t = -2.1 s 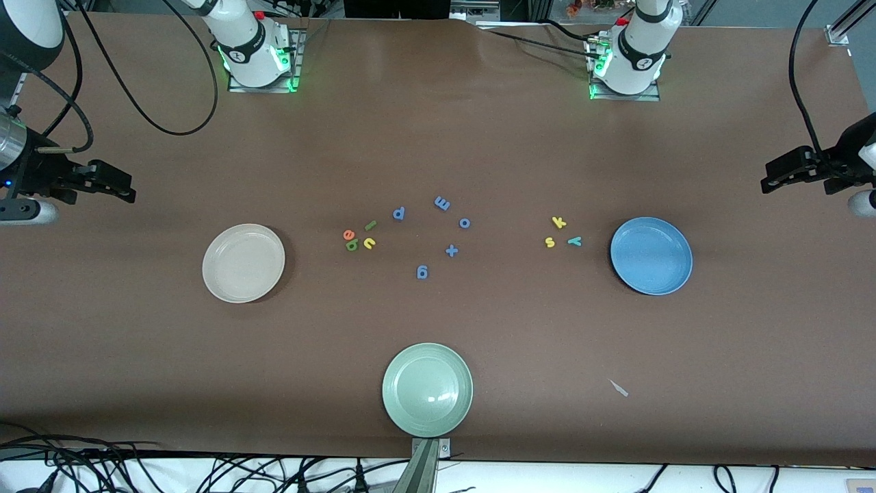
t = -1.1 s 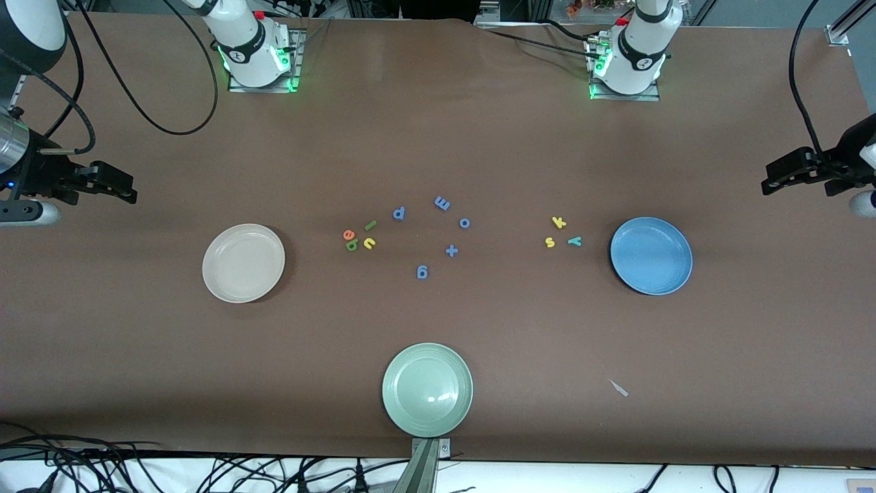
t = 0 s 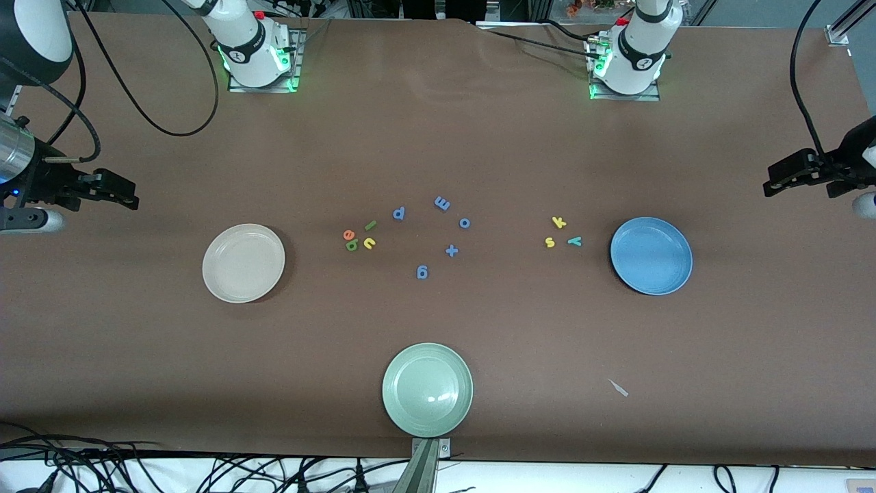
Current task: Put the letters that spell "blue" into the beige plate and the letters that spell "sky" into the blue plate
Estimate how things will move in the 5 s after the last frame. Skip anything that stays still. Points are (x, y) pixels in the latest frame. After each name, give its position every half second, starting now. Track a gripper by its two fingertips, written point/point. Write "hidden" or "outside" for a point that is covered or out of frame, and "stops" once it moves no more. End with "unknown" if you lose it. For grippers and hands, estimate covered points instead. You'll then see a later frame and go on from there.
robot's left gripper: (764, 191)/(825, 191) (764, 192)/(825, 192) (761, 195)/(822, 195) (761, 197)/(821, 197) (710, 237)/(763, 232) (613, 262)/(649, 244) (582, 252)/(603, 224) (581, 258)/(590, 232) (576, 255)/(582, 230) stops
robot's right gripper: (83, 206)/(135, 205) (82, 207)/(136, 205) (109, 210)/(162, 204) (151, 219)/(199, 211) (217, 242)/(261, 238) (272, 245)/(311, 245) (313, 232)/(350, 231) (318, 227)/(353, 222) (323, 233)/(357, 228) (328, 236)/(356, 231) (333, 237)/(353, 233)

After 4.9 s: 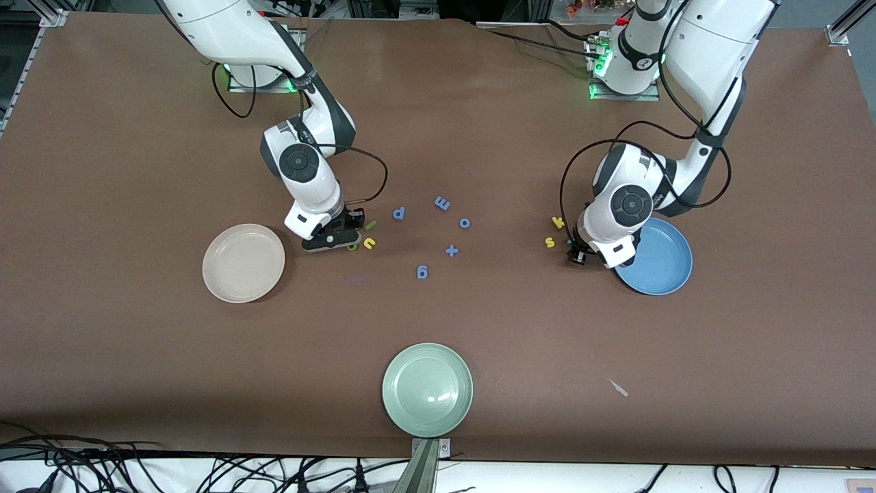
robot's left gripper: (576, 250)/(581, 229) (576, 249)/(581, 228) (576, 249)/(579, 233) (579, 245)/(580, 239) (615, 247)/(615, 247) (608, 245)/(608, 244) (601, 252)/(604, 234) (592, 251)/(596, 234) (585, 250)/(589, 234) (584, 251)/(588, 236) (585, 247)/(586, 243)
robot's right gripper: (333, 236)/(353, 233) (334, 237)/(352, 234) (336, 238)/(348, 236) (336, 239)/(347, 237) (328, 239)/(337, 238) (308, 242)/(323, 239) (328, 237)/(351, 233) (334, 238)/(356, 235) stops

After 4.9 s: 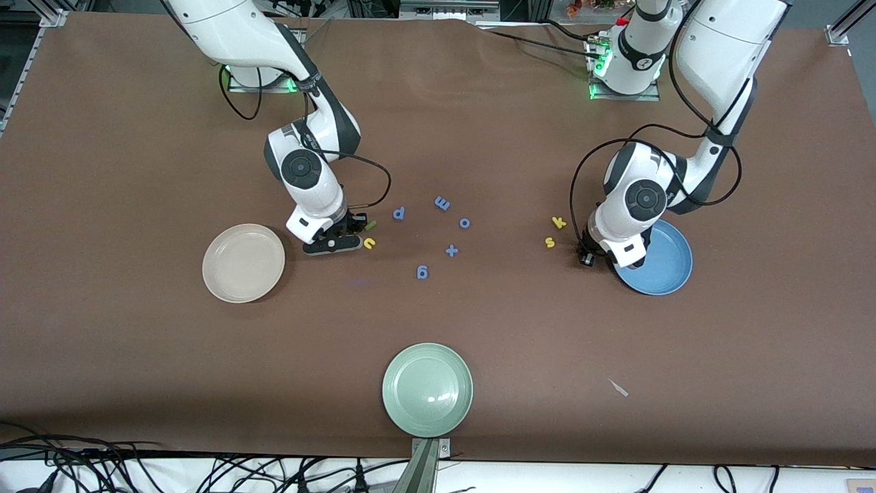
teal letter y: (584, 248) hidden hidden hidden (639, 256) hidden hidden (639, 256) stops
robot's left gripper: (584, 249)/(587, 240) (586, 247)/(587, 243) (601, 255)/(602, 251) (633, 254)/(634, 251) (641, 250)/(643, 244) (636, 257)/(644, 237) (586, 251)/(595, 230) (558, 243)/(570, 227) (555, 243)/(569, 232) stops
robot's right gripper: (341, 238)/(351, 236) (336, 240)/(347, 238) (313, 242)/(324, 240) (266, 246)/(277, 243) (259, 246)/(276, 242) (295, 239)/(315, 236) (328, 247)/(347, 246) (343, 246)/(362, 245) stops

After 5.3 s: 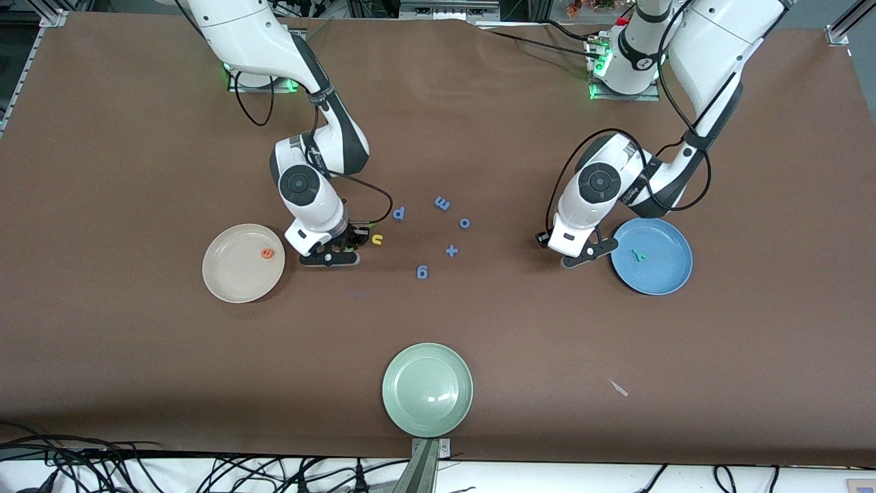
robot's left gripper: (554, 242)/(570, 235) (552, 240)/(568, 234) (550, 240)/(566, 234) (549, 240)/(564, 235) (552, 240)/(560, 238) (570, 249)/(578, 245) (620, 248)/(627, 245) (636, 240)/(645, 237) (615, 243)/(637, 233) (577, 238)/(596, 225) (552, 232)/(568, 220)
robot's right gripper: (343, 247)/(354, 247) (296, 254)/(308, 252) (242, 259)/(256, 256) (249, 259)/(271, 255) (319, 244)/(341, 245) (358, 244)/(378, 247) (360, 245)/(381, 248) (368, 241)/(389, 244) (369, 238)/(389, 240) (369, 238)/(385, 240) (339, 243)/(349, 244)

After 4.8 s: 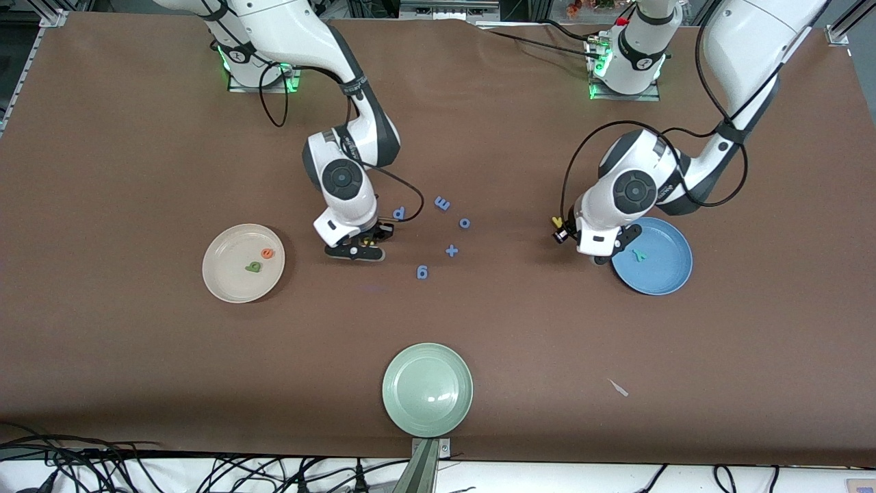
robot's left gripper: (564, 232)/(581, 218) (551, 228)/(566, 217) (557, 225)/(572, 214) (558, 224)/(572, 213) (558, 224)/(572, 213) (557, 222)/(569, 213) (558, 221)/(569, 213) (562, 223)/(569, 218) (581, 232)/(588, 226) (635, 240)/(642, 234) (654, 239)/(661, 233)
robot's right gripper: (365, 240)/(374, 241) (280, 248)/(292, 246) (234, 251)/(245, 249) (236, 251)/(254, 247) (275, 247)/(293, 245) (337, 231)/(358, 234) (352, 230)/(375, 235) (354, 226)/(376, 232) (357, 225)/(375, 231) (363, 224)/(378, 229) (367, 227)/(370, 228)

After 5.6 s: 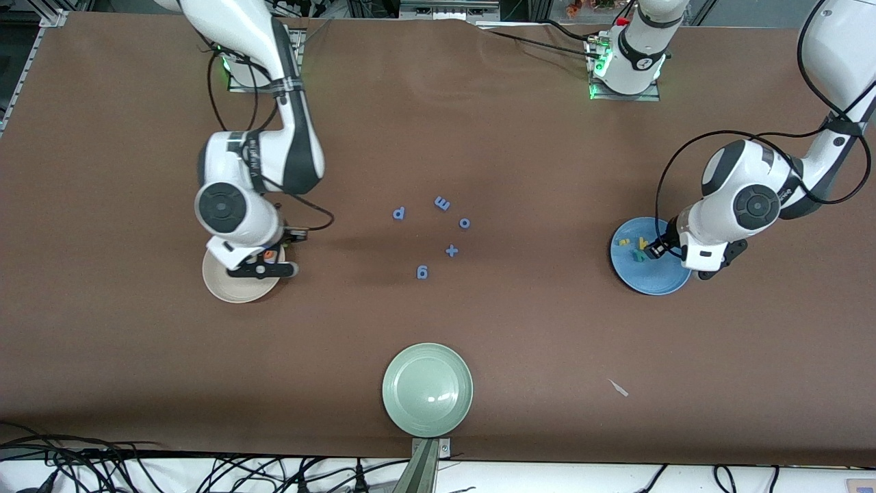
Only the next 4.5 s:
robot's left gripper: (654, 245)/(674, 229) (689, 269)/(717, 245) (759, 273)/(796, 245) (772, 260)/(816, 236) (801, 245)/(851, 223) (813, 197)/(868, 181) (747, 190)/(801, 183) (746, 188)/(802, 184) (757, 188)/(815, 184) (756, 187)/(815, 184)
robot's right gripper: (284, 239)/(288, 239) (248, 240)/(252, 240) (239, 240)/(255, 238) (232, 246)/(257, 243) (207, 245)/(239, 242) (201, 241)/(247, 239) (109, 195)/(162, 193) (82, 178)/(135, 175) (91, 180)/(144, 176) (78, 179)/(133, 176)

